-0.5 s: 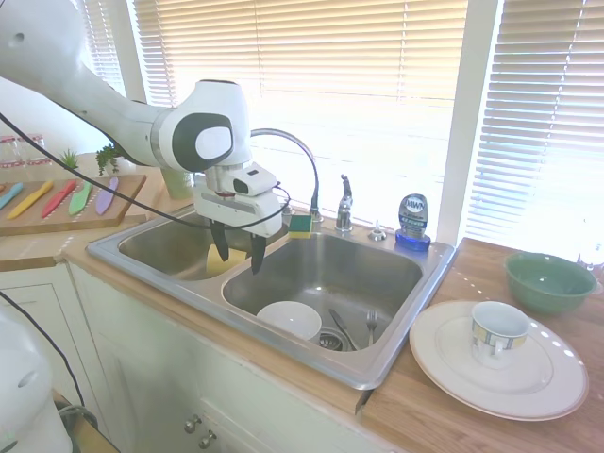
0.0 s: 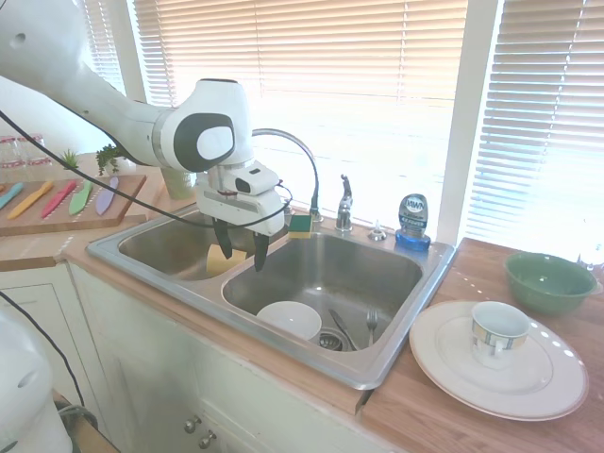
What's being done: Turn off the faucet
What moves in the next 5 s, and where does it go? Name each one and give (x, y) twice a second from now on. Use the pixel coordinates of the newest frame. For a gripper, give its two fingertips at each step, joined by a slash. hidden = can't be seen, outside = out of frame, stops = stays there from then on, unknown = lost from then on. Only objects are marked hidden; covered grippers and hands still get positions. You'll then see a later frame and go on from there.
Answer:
robot gripper with black fingers: (227, 259)/(258, 271) (240, 258)/(260, 266) (253, 258)/(263, 261) (296, 223)/(299, 223) (322, 188)/(325, 189) (340, 175)/(343, 176) (336, 191)/(339, 192) (328, 211)/(331, 212) (331, 200)/(334, 200) (341, 174)/(344, 175) (344, 171)/(346, 172)

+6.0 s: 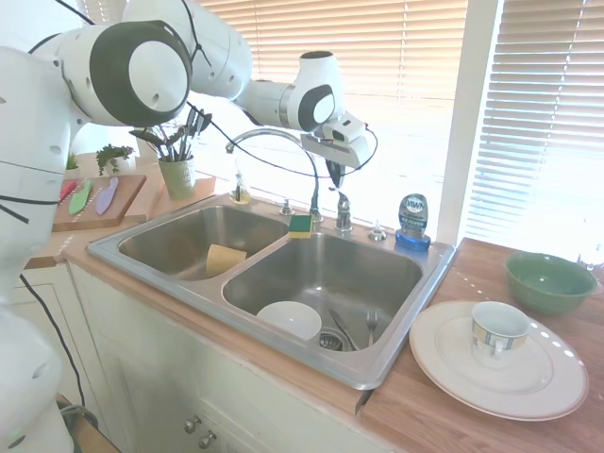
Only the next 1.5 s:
robot gripper with black fingers: (337, 187)/(340, 188) (330, 192)/(333, 193) (308, 201)/(311, 201) (267, 233)/(270, 233)

